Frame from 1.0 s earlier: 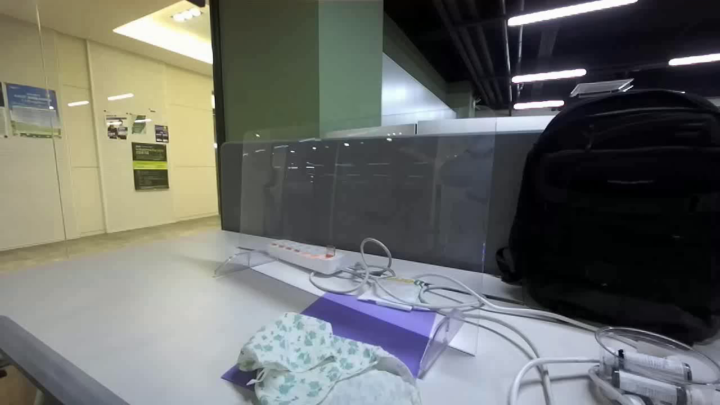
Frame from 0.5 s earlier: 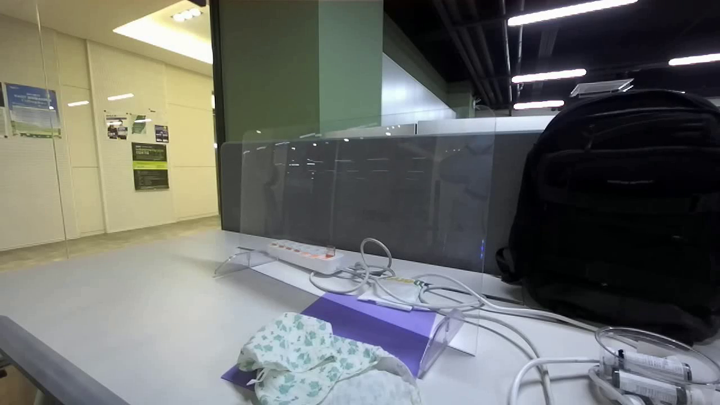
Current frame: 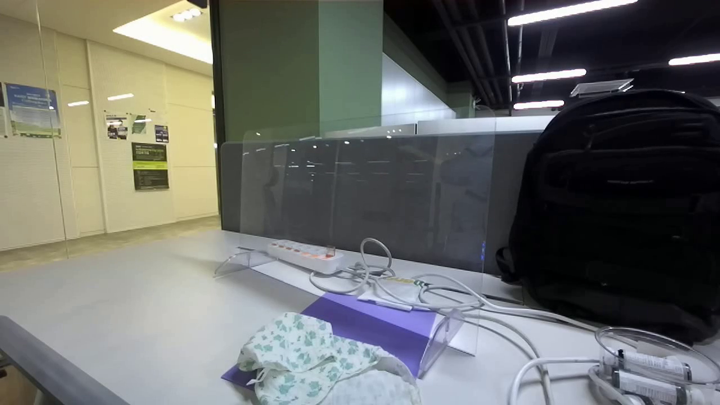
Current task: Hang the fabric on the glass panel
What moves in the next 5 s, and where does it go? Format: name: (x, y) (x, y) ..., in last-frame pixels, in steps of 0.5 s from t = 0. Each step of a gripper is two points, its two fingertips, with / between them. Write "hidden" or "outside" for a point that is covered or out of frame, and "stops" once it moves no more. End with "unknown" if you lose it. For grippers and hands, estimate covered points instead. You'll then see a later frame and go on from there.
black two-finger gripper: outside outside (232, 129)/(287, 130) (222, 178)/(276, 184) (231, 191)/(288, 197) (246, 239)/(303, 244) (227, 291)/(286, 300) (216, 336)/(277, 349) (233, 349)/(287, 359) (251, 359)/(279, 364) (264, 341)/(270, 343)

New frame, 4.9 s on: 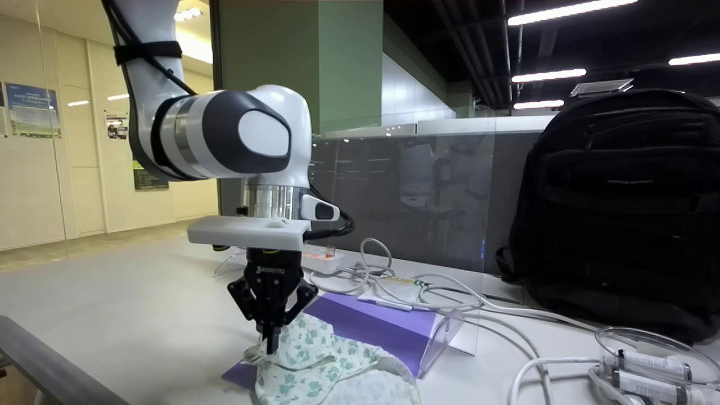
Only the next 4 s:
white fabric with green floral pattern: (326, 366) (312, 349) (249, 271) (246, 220) (269, 207) (291, 164) (303, 121) (325, 125) (331, 156)
black two-finger gripper: (267, 351)/(272, 353) (248, 277)/(253, 278) (239, 184)/(245, 185) (240, 144)/(245, 144) (264, 124)/(270, 124) (282, 87)/(286, 86) (308, 53)/(313, 52) (344, 69)/(348, 68) (348, 89)/(361, 87)

